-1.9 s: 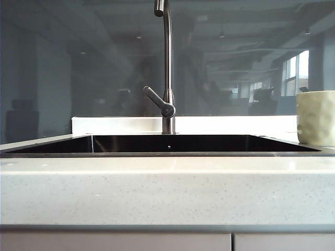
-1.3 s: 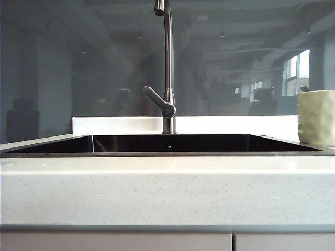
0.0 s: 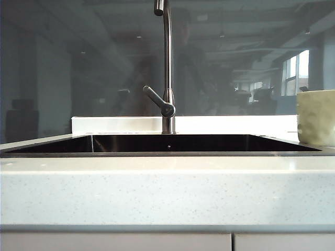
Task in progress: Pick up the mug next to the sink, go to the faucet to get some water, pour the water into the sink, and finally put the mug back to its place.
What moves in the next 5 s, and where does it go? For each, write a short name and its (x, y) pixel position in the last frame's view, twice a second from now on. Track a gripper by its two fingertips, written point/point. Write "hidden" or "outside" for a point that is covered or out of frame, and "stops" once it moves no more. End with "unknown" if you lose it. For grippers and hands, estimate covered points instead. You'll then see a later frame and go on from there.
pale yellow mug: (323, 119) (324, 117) (301, 102) (207, 57) (167, 37) (163, 23) stops
robot's left gripper: outside outside outside outside (45, 67)/(47, 66) (102, 108)/(103, 107) (137, 102)/(143, 95) (144, 93)/(151, 88) (147, 89)/(150, 83) stops
robot's right gripper: outside outside outside (222, 54)/(225, 54) (189, 41)/(191, 43) (186, 26)/(188, 27) stops

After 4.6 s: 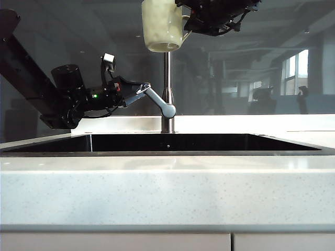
pale yellow mug: (163, 24) (164, 24) (164, 25) (164, 26) (164, 27) (164, 28) (164, 29) (170, 37) (199, 53) (215, 60) (219, 58)
robot's left gripper: (149, 91)/(150, 85) (148, 87)/(150, 82) (147, 90)/(152, 87) (145, 90)/(151, 87) (144, 90)/(150, 87) (143, 92)/(151, 90) (138, 91)/(148, 89) (131, 88)/(134, 83) (131, 93)/(130, 85) stops
robot's right gripper: (186, 28)/(188, 29) (186, 28)/(189, 29) (186, 28)/(189, 30) (186, 29)/(189, 30) (186, 30)/(189, 31) (186, 31)/(188, 33) (186, 32)/(188, 33) (192, 36)/(194, 37) (213, 39)/(216, 38) (216, 38)/(217, 36) (201, 33)/(201, 30)

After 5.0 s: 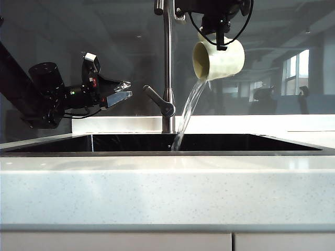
pale yellow mug: (219, 59) (221, 55) (233, 61) (273, 75) (303, 98) (308, 112) (306, 114) (307, 114) (309, 116) stops
robot's right gripper: (202, 34)/(202, 31) (200, 32)/(200, 29) (222, 36)/(224, 34) (298, 63)/(301, 63) outside (334, 103)/outside (329, 107)/(333, 107) outside (334, 111)/outside (334, 115)/outside (332, 121)/outside

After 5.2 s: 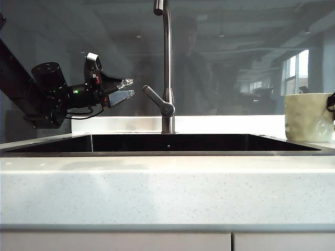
robot's right gripper: (334, 119)/outside outside outside outside outside outside outside outside outside outside outside

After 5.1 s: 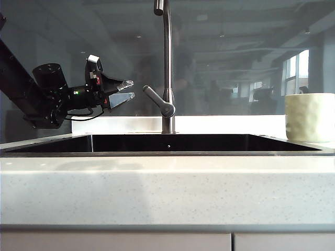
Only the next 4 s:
robot's left gripper: (134, 94)/(132, 83) (124, 87)/(129, 73) outside outside outside outside outside outside outside

